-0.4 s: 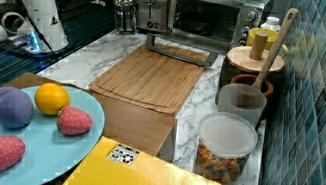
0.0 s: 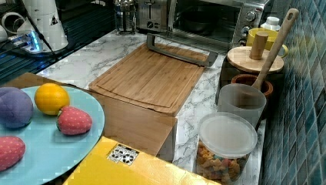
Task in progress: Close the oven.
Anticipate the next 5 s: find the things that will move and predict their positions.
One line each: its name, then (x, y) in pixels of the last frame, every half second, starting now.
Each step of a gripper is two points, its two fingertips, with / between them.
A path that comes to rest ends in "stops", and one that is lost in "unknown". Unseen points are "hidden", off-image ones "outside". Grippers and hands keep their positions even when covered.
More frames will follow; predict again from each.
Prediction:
black robot gripper: outside outside (166, 20)/(164, 19) (166, 31)/(164, 31) (166, 49)/(164, 50) (169, 56)/(167, 58) (175, 57)/(173, 59) (177, 51)/(175, 53) (179, 46)/(177, 48) (179, 48)/(177, 50) (182, 42)/(180, 44)

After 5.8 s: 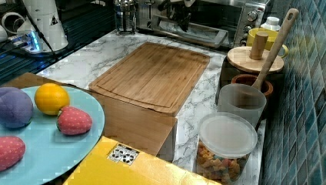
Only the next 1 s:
toaster oven glass door: (195, 33) (198, 28) (202, 23)

